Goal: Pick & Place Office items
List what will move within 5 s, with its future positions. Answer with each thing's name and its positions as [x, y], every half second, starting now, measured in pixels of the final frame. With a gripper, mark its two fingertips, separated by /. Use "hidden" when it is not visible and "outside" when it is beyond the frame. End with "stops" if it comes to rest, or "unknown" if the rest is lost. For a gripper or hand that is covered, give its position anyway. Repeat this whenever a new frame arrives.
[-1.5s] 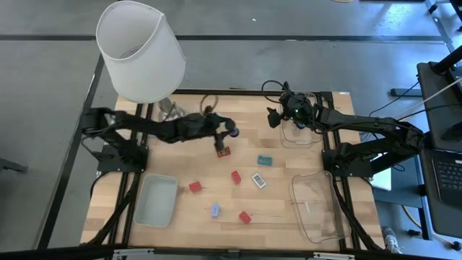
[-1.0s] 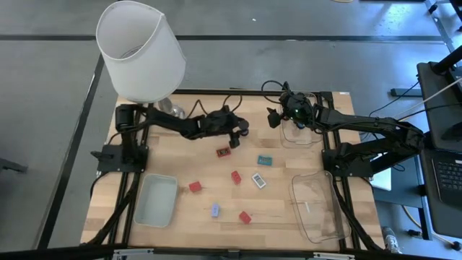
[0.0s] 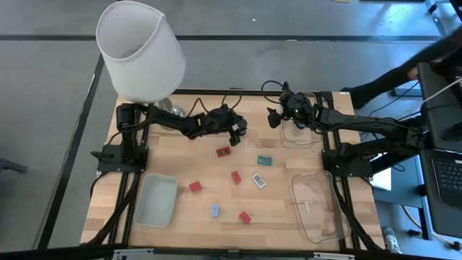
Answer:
dark bottle with black cap: [242, 127] [242, 127] [242, 127] [242, 127] [242, 127] [242, 127] [242, 127] [266, 114] [285, 109] [290, 115] [290, 120]
robot's left gripper: [243, 118]/[247, 128] [233, 112]/[237, 123] [209, 116]/[214, 126] [204, 120]/[210, 129] stops
robot's right gripper: [267, 108]/[279, 99] [262, 115]/[271, 104] [246, 125]/[251, 110] [238, 128]/[243, 113] [235, 130]/[241, 115] [235, 129]/[239, 117] [235, 127]/[239, 119] [254, 109]/[259, 102] [279, 105]/[286, 98] [282, 116]/[289, 110] [287, 116]/[292, 113]

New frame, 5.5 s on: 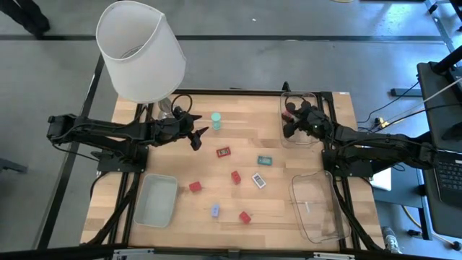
mint green bottle: [216, 121] [216, 121] [216, 121] [216, 121] [216, 121] [216, 121] [216, 121] [218, 119] [234, 117] [253, 123] [253, 125]
robot's left gripper: [202, 117]/[208, 127] [199, 113]/[206, 122] [204, 112]/[212, 121] [214, 110]/[222, 120] [214, 110]/[222, 120] [214, 109]/[221, 119] [215, 112]/[222, 121] [217, 113]/[222, 119] [239, 110]/[243, 117] [256, 116]/[259, 124] [255, 118]/[258, 126]

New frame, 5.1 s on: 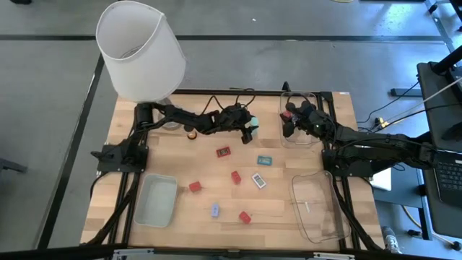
robot's left gripper: [255, 118]/[258, 126] [251, 112]/[254, 122] [240, 114]/[243, 124] [229, 131]/[232, 139] [195, 128]/[199, 133] [187, 132]/[190, 134] [183, 124]/[189, 130] [185, 122]/[192, 126] stops

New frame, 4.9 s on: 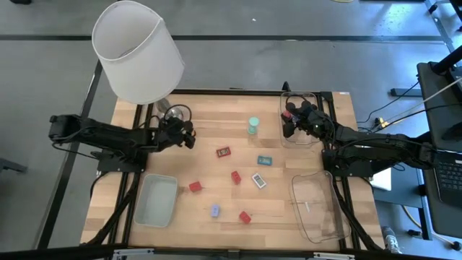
orange bottle with black cap: [190, 129] [190, 128] [201, 126] [217, 127] [234, 128] [238, 128] stops
robot's left gripper: [184, 123]/[193, 129] [186, 121]/[193, 125] [197, 119]/[203, 124] [219, 121]/[224, 127] [232, 121]/[237, 128] [237, 121]/[242, 128] [238, 122]/[244, 130] [237, 116]/[243, 125] [220, 111]/[227, 120] [209, 113]/[216, 120] [205, 113]/[212, 121]
robot's right gripper: [281, 115]/[289, 109] [281, 115]/[289, 109] [281, 115]/[289, 109] [281, 115]/[289, 109] [281, 115]/[289, 110] [281, 115]/[289, 110] [281, 116]/[289, 110] [281, 115]/[289, 109] [274, 118]/[280, 111] [263, 125]/[268, 113] [248, 128]/[254, 113]

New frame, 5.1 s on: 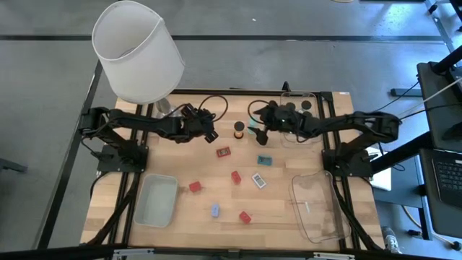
mint green bottle: [253, 126] [253, 126] [254, 125] [258, 120] [280, 114] [296, 117] [297, 121] [296, 124] [294, 128] [292, 132] [292, 133]
robot's right gripper: [247, 127]/[253, 113] [248, 126]/[255, 113] [249, 123]/[254, 116] [252, 120]/[257, 112] [275, 110]/[280, 103] [299, 112]/[307, 107] [299, 120]/[307, 117] [296, 119]/[304, 115] [290, 124]/[297, 120] [290, 128]/[297, 124] [289, 131]/[296, 126]

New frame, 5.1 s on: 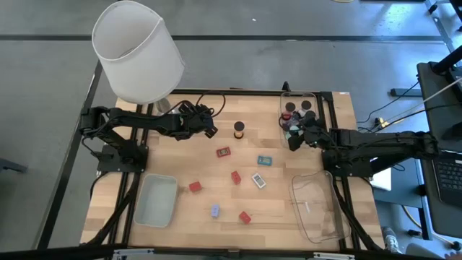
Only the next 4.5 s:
orange bottle with black cap: [239, 130] [239, 130] [239, 130] [239, 130] [239, 130] [239, 130] [239, 130] [240, 129] [252, 123] [269, 115]
robot's left gripper: [202, 109]/[210, 116] [202, 109]/[210, 116] [212, 117]/[218, 126] [213, 120]/[218, 129] [210, 120]/[216, 129] [208, 118]/[214, 127] stops
robot's right gripper: [289, 131]/[296, 126] [284, 123]/[295, 115] [273, 121]/[282, 110] [252, 130]/[257, 115] [238, 131]/[244, 115] [230, 133]/[237, 117] [233, 134]/[239, 120] [234, 131]/[237, 123] [242, 123]/[246, 115] [276, 116]/[283, 109]

